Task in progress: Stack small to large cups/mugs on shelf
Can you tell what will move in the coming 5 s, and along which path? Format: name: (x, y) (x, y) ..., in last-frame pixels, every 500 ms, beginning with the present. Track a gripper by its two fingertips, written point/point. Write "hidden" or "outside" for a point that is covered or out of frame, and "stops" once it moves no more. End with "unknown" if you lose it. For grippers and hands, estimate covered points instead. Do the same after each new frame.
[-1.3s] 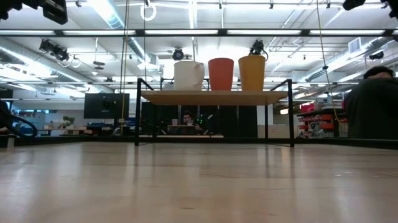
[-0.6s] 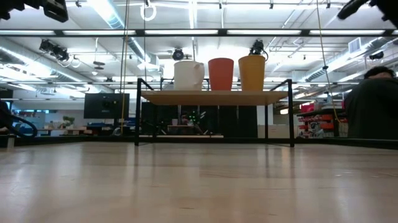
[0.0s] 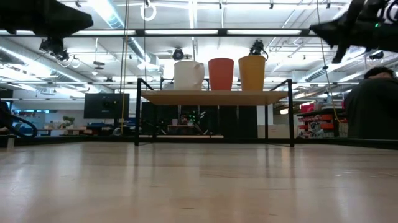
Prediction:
robot's left gripper: (93, 21)/(92, 16) (94, 34)/(94, 30) (94, 35)/(94, 31) (93, 45)/(93, 42) (87, 57)/(84, 54) (86, 42)/(82, 37) (79, 29)/(73, 25) (64, 30)/(55, 26) stops
robot's right gripper: (312, 15)/(312, 16) (305, 50)/(305, 51) (298, 49)/(298, 50) (301, 55)/(301, 55) (309, 63)/(309, 64) (309, 61)/(309, 62) (309, 58)/(309, 59) (321, 57)/(320, 57) stops

